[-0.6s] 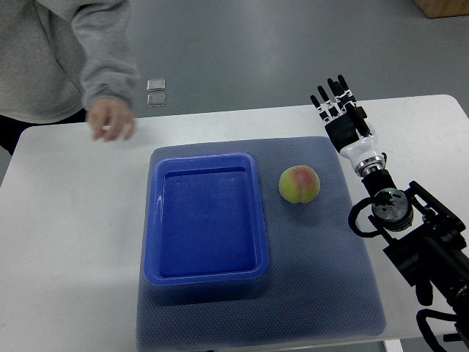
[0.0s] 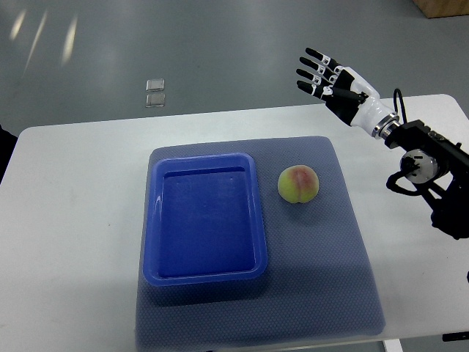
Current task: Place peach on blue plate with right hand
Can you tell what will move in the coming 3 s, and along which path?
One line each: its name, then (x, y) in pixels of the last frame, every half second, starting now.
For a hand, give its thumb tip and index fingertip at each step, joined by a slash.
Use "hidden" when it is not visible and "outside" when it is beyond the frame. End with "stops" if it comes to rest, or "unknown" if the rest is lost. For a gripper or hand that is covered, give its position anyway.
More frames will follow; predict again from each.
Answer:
yellow-red peach: (299, 184) (299, 184) (299, 184) (276, 183) (237, 180) (199, 178) (199, 203)
right black-and-white robot hand: (327, 91)/(307, 51) (317, 138)/(292, 98) (307, 185)/(278, 145) (279, 202)/(249, 166) (238, 199)/(212, 170) (198, 197)/(174, 173) (195, 209)/(163, 168)

